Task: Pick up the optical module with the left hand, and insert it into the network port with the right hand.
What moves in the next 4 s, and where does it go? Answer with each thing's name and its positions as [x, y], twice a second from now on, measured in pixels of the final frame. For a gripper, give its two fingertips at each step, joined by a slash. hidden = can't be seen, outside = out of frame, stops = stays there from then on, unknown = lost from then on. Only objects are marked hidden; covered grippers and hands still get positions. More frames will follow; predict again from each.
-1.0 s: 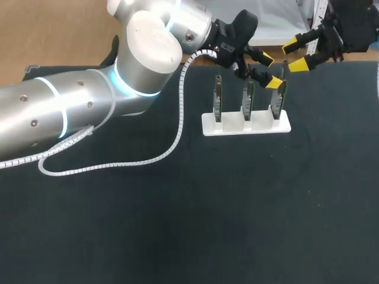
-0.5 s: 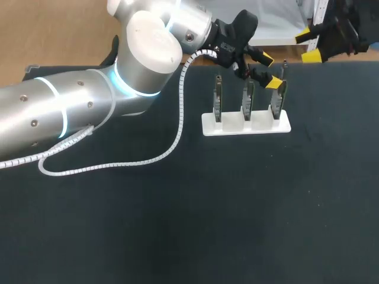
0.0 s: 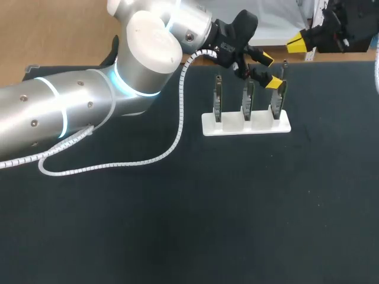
slim metal optical module: [282, 81] [282, 81] [282, 81] [281, 87] [280, 92] stops
robot's right gripper: [287, 48]/[287, 47] [282, 51]/[282, 51] [282, 56]/[282, 56] [281, 63]/[281, 63] [280, 70]/[280, 70] stops

